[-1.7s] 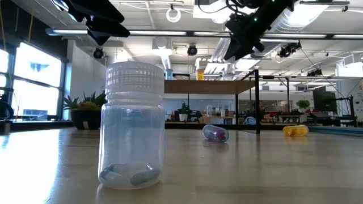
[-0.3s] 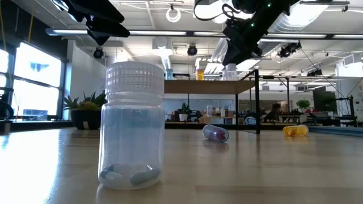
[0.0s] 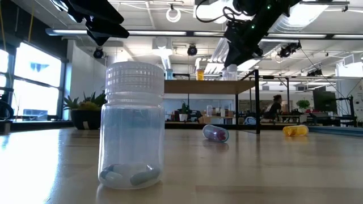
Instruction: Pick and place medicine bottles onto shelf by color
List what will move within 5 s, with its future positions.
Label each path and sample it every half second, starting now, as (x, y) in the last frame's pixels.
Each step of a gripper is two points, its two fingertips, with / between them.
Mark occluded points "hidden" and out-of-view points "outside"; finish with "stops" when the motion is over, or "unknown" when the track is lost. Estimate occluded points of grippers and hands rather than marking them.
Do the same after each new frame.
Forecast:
robot's left gripper: (129, 36)/(124, 24) (126, 38)/(121, 26) (104, 37)/(96, 21) (26, 36)/outside outside outside outside outside outside outside outside
robot's right gripper: (225, 67)/(231, 69) (222, 54)/(228, 56) (224, 31)/(228, 36) (228, 27)/(231, 32) stops

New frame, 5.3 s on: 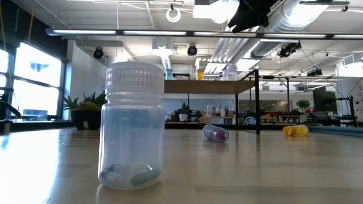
blue medicine bottle: hidden hidden hidden hidden (144, 7) (155, 11) (167, 40) (167, 53) (168, 65) (168, 73) (168, 73)
robot's left gripper: outside outside outside (110, 17)/(104, 11) (148, 1)/outside (158, 8)/(160, 5) (169, 37)/(171, 35) (166, 57)/(168, 55) (166, 69)/(168, 68) (167, 70)/(170, 69) (169, 73)/(172, 71)
robot's right gripper: (229, 28)/(233, 33) (229, 28)/(233, 33) (228, 25)/(231, 31) (234, 31)/(237, 37) (233, 31)/(237, 37) (233, 31)/(237, 37) (234, 31)/(238, 38) (235, 33)/(239, 39) stops

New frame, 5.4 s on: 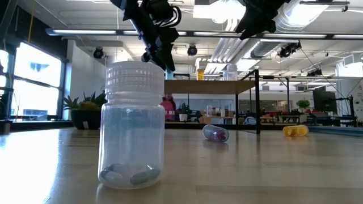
robot's left gripper: (169, 73)/(171, 72) (166, 74)/(169, 73) (166, 74)/(169, 73) (165, 75)/(170, 73) (167, 71)/(172, 68) (162, 48)/(166, 43) (149, 37)/(150, 30) (145, 37)/(142, 26) (136, 24)/(128, 8) (136, 24)/(128, 8) (137, 27)/(130, 12)
robot's right gripper: (237, 34)/(240, 40) (237, 34)/(240, 40) (237, 34)/(240, 40) (237, 34)/(240, 40) (237, 34)/(240, 40) (240, 36)/(243, 42) (259, 42)/(262, 48) (294, 44)/(294, 53) (338, 71)/(339, 77) outside outside

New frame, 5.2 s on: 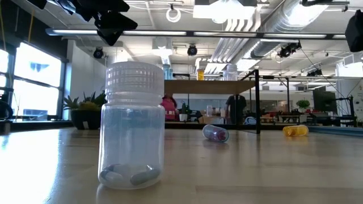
amber medicine bottle: hidden hidden hidden hidden hidden (309, 55) (284, 44) (253, 31) (222, 18) (218, 9) (207, 0)
robot's left gripper: (137, 27)/(130, 12) (137, 26)/(130, 12) (139, 29)/(134, 16) (139, 29)/(134, 16) (139, 29)/(134, 16) (138, 30)/(134, 15) (143, 30)/(142, 10) (173, 25)/(173, 1) (199, 15)/outside (202, 16)/outside (202, 17)/outside
robot's right gripper: outside outside outside outside outside (326, 77)/(320, 78) (248, 29)/(242, 29) (230, 31)/(225, 28) (221, 27)/(217, 20) (217, 18)/(212, 11) (208, 5)/outside

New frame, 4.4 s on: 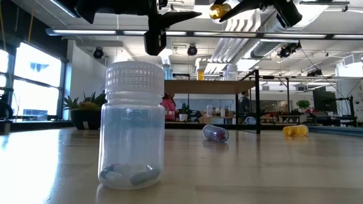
amber medicine bottle: (220, 11) (209, 0) (200, 0) hidden hidden hidden hidden (194, 0) (194, 1) (192, 6) (191, 12)
robot's left gripper: (202, 14)/outside (202, 16)/outside (205, 10)/outside (205, 7)/outside (205, 1)/outside (205, 2)/outside (203, 4)/outside (202, 5)/outside (201, 10)/outside (198, 15)/(198, 5) (195, 18)/(195, 9)
robot's right gripper: (219, 21)/(214, 14) (209, 6)/outside (201, 5)/outside (200, 4)/outside (199, 4)/outside (199, 4)/outside (199, 4)/outside (196, 4)/outside (195, 5)/outside (198, 7)/outside (202, 7)/outside

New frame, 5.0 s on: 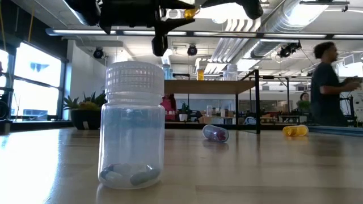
amber medicine bottle: (191, 12) (183, 6) (164, 10) (159, 12) (159, 12) (161, 11) (161, 8) (161, 8) (162, 10) (171, 9) (189, 24)
robot's left gripper: (195, 18)/(195, 9) (186, 16)/(186, 9) (166, 23)/(165, 17) (157, 24)/(155, 19) (164, 24)/(162, 19) (165, 22)/(163, 17) (165, 21)/(163, 16) (165, 21)/(163, 15) (165, 20)/(163, 14) (163, 27)/(161, 18) (156, 22)/(153, 12)
robot's right gripper: (202, 7)/outside (200, 6)/outside (185, 5)/(190, 3) outside outside/(162, 2) outside/(162, 8) outside/(161, 6) outside/(160, 4) (159, 1)/(161, 6) (169, 1)/(172, 5) outside

